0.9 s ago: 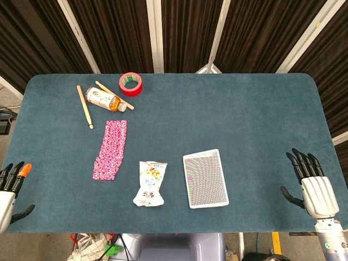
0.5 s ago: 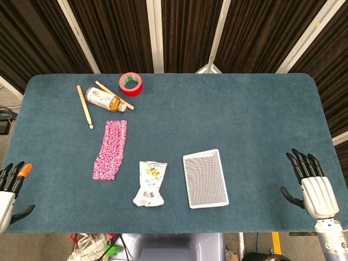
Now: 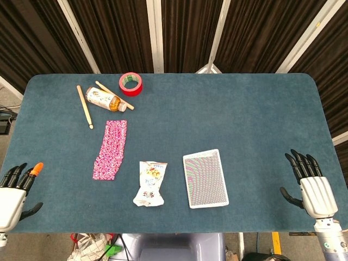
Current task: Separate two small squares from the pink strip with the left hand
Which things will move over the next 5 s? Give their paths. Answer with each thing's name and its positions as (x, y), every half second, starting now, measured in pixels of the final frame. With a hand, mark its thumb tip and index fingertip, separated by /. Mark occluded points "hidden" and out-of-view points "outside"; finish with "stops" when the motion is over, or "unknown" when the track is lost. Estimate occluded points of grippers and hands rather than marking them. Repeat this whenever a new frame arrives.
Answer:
pink patterned card: (104, 172) (104, 172) (104, 172) (104, 173) (105, 177) (103, 186) (100, 191) stops
pink patterned card: (105, 168) (105, 168) (105, 168) (105, 168) (105, 168) (105, 168) (105, 168) (105, 168) (105, 168) (98, 168) (79, 169)
left robot hand: (42, 204)/(41, 164) (58, 185)/(68, 163) (75, 185)/(85, 167) (88, 185)/(98, 170) (93, 189)/(102, 174) (91, 198)/(100, 183) (87, 197)/(97, 181) (85, 185)/(95, 169) (92, 181)/(102, 166) (86, 182)/(96, 167) (69, 183)/(76, 169)
right robot hand: (281, 189)/(286, 154) (281, 189)/(285, 155) (283, 188)/(288, 154) (285, 187)/(290, 153) (286, 187)/(292, 152) (287, 187)/(293, 152) (286, 187)/(293, 153) (285, 188)/(291, 153) (285, 188)/(291, 153) (284, 188)/(290, 153) (283, 188)/(288, 153)

